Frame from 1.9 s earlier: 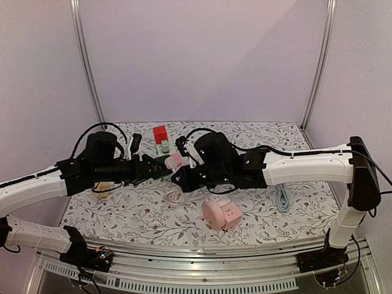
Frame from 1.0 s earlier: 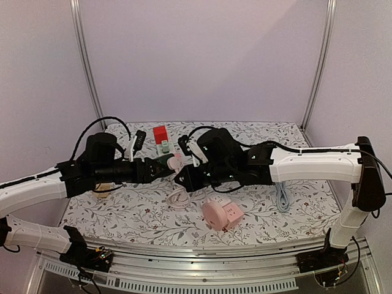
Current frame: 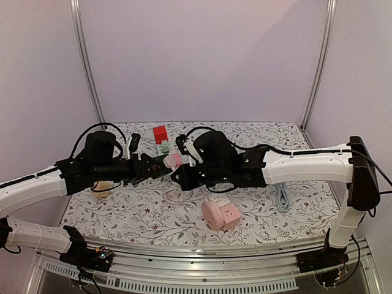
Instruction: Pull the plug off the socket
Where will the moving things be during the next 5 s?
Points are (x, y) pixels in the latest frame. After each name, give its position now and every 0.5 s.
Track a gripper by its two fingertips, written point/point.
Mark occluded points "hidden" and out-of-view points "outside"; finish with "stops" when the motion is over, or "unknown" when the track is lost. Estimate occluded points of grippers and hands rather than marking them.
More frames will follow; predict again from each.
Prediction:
dark green cube socket: (160, 166) (160, 165) (160, 163) (158, 163) (155, 164) (157, 163) (156, 164) (151, 166) (145, 168) (122, 175) (113, 191)
pink round plug: (170, 162) (170, 161) (169, 160) (168, 160) (165, 160) (167, 160) (172, 156) (179, 152) (186, 146) (196, 138) (198, 139)
pink round socket: (212, 215) (212, 215) (212, 216) (209, 216) (204, 217) (204, 217) (204, 217) (204, 216) (204, 214) (201, 209) (201, 208)
pink cube adapter: (229, 216) (229, 216) (229, 216) (226, 216) (220, 221) (221, 222) (220, 222) (218, 223) (216, 223) (208, 221) (206, 222)
robot's left gripper: (154, 171)/(163, 166) (151, 172)/(160, 169) (152, 169)/(162, 167) (150, 167)/(160, 164) (149, 170)/(157, 166) (150, 168)/(159, 167) (150, 166)/(159, 165) (151, 166)/(159, 162) (137, 174)/(148, 172) (115, 179)/(127, 175) (106, 197)/(117, 190)
robot's right gripper: (175, 177)/(175, 176) (173, 178)/(173, 178) (175, 175)/(175, 175) (172, 174)/(173, 174) (171, 175)/(171, 175) (174, 174)/(174, 174) (174, 173)/(174, 173) (173, 171)/(174, 171) (188, 161)/(188, 161) (197, 154)/(197, 154) (199, 155)/(200, 155)

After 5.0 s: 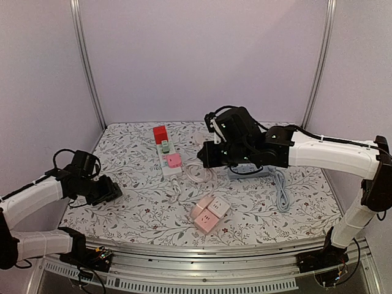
pink round plug: (198, 139) (198, 139) (198, 139) (198, 140) (192, 165) hidden hidden hidden hidden hidden hidden
pink round socket: (201, 208) (201, 208) (201, 208) (201, 208) (202, 207) (203, 207) (203, 209) (203, 209) (201, 208) (195, 203) (186, 193)
pink cube adapter: (206, 222) (206, 222) (206, 222) (206, 222) (204, 222) (202, 224) (204, 227) (204, 228) (205, 225) (202, 217) (195, 206)
white cube adapter with picture: (219, 208) (219, 208) (219, 208) (219, 208) (219, 212) (219, 215) (221, 217) (221, 217) (220, 214) (214, 204) (204, 190)
robot's left gripper: (106, 197)/(117, 191) (110, 199)/(120, 193) (105, 203)/(123, 192) (108, 191)/(125, 180) (149, 192)/(168, 192) (174, 196)/(194, 200) (191, 199)/(213, 208) (197, 200)/(213, 209) (199, 203)/(208, 209) (192, 204)/(199, 207) (182, 190)/(188, 189)
robot's right gripper: (200, 155)/(200, 155) (199, 156)/(200, 156) (198, 156)/(199, 156) (199, 156)/(199, 156) (192, 164)/(194, 164) (192, 172)/(202, 173) (217, 167)/(237, 169) (226, 165)/(246, 168) (227, 165)/(247, 168) (230, 162)/(250, 166) (224, 164)/(244, 169)

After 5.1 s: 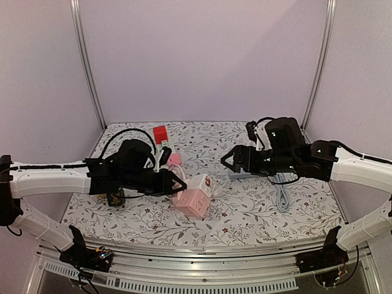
pink round socket: (183, 190) (173, 181) (170, 178) (170, 178) (170, 178) (168, 178) (166, 178) (157, 179) (155, 182) stops
pink cube adapter: (194, 203) (183, 191) (179, 188) (179, 187) (179, 186) (177, 186) (176, 186) (168, 187) (166, 189) stops
white cube adapter with picture: (202, 186) (194, 171) (192, 167) (192, 167) (192, 165) (191, 166) (188, 167) (178, 167) (175, 171) stops
small white plug adapter: (216, 190) (207, 177) (205, 175) (205, 175) (208, 176) (215, 190) (222, 204) (222, 204) hidden hidden hidden
robot's left gripper: (180, 187)/(185, 186) (170, 174)/(174, 172) (168, 175)/(171, 172) (169, 175)/(171, 171) (169, 174)/(171, 170) (168, 172)/(171, 168) (163, 174)/(166, 170) (155, 179)/(158, 175) stops
robot's right gripper: (221, 161)/(240, 166) (210, 165)/(225, 165) (210, 169)/(222, 166) (210, 175)/(222, 167) (209, 179)/(218, 170) (212, 181)/(223, 171) (215, 174)/(230, 165) (219, 199)/(232, 191) (212, 204)/(223, 197) (216, 207)/(223, 202) (221, 202)/(222, 201)

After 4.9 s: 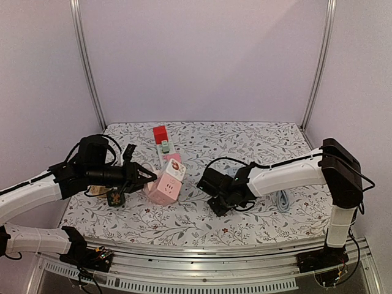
pink round socket: (154, 182) (154, 182) (154, 187) (158, 189) (165, 185) (170, 183) (172, 184) (174, 184) (172, 185) (174, 185) (175, 184)
pink cube adapter: (166, 189) (165, 190) (165, 197) (170, 201) (177, 196) (182, 193) (185, 194) (187, 195) stops
white cube adapter with picture: (175, 171) (175, 171) (173, 178) (176, 181) (181, 176) (185, 173) (188, 173) (189, 173) (186, 175) (189, 175) (190, 174)
robot's left gripper: (152, 181)/(156, 177) (152, 181)/(155, 177) (151, 186)/(155, 183) (153, 186)/(158, 186) (160, 179)/(165, 179) (164, 177)/(170, 177) (167, 178)/(173, 178) (169, 180)/(174, 180) (167, 180)/(172, 180) (170, 181)/(176, 181) (171, 179)/(176, 180)
robot's right gripper: (219, 204)/(222, 202) (233, 193)/(234, 192) (243, 186)/(246, 186) (237, 173)/(256, 175) (205, 169)/(225, 174) (183, 173)/(204, 179) (175, 175)/(195, 180) (177, 175)/(190, 180) (176, 174)/(189, 178) (179, 175)/(192, 179) (180, 174)/(193, 179)

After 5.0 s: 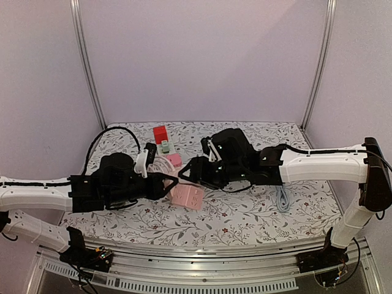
pink round socket: (175, 184) (174, 183) (174, 185) (173, 185) (172, 183) (171, 182) (167, 185) (160, 183) stops
pink cube adapter: (188, 196) (188, 195) (187, 197) (186, 198) (185, 196) (183, 195) (176, 197) (170, 192) stops
white cube adapter with picture: (190, 174) (190, 173) (190, 175) (189, 175) (189, 174) (189, 173) (190, 171) (205, 165) hidden hidden hidden
robot's left gripper: (171, 179)/(176, 180) (170, 178)/(175, 178) (169, 180)/(174, 180) (168, 180)/(174, 181) (166, 179)/(171, 178) (166, 177)/(171, 177) (157, 183)/(163, 184) (151, 179)/(157, 178) stops
robot's right gripper: (180, 174)/(193, 179) (180, 173)/(192, 176) (180, 174)/(193, 178) (180, 175)/(192, 179) (179, 173)/(191, 177) (179, 172)/(191, 175) (181, 170)/(193, 175) (198, 165)/(212, 167) (232, 175)/(245, 177) (236, 182)/(249, 183) (237, 181)/(250, 180)

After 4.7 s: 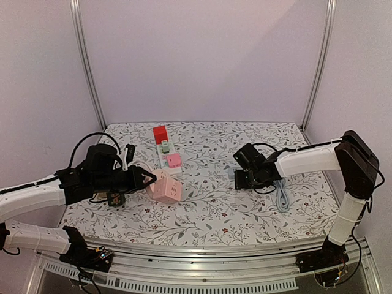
pink round socket: (159, 183) (158, 183) (158, 184) (156, 181) (157, 181) (162, 182) (166, 183) (171, 183) stops
pink cube adapter: (168, 190) (167, 191) (167, 192) (166, 189) (168, 188) (174, 189) (180, 190) (184, 190) stops
robot's left gripper: (150, 180)/(155, 178) (150, 181)/(155, 179) (150, 181)/(155, 179) (149, 179)/(154, 177) (146, 179)/(151, 176) (155, 183)/(160, 180) (159, 182)/(164, 179) (166, 182)/(171, 179) stops
robot's right gripper: (237, 182)/(250, 182) (236, 180)/(249, 180) (236, 180)/(249, 180) (236, 181)/(255, 180) (233, 165)/(255, 167) (194, 177)/(215, 180) (175, 188)/(196, 190) (170, 191)/(190, 194) (172, 191)/(186, 195) stops

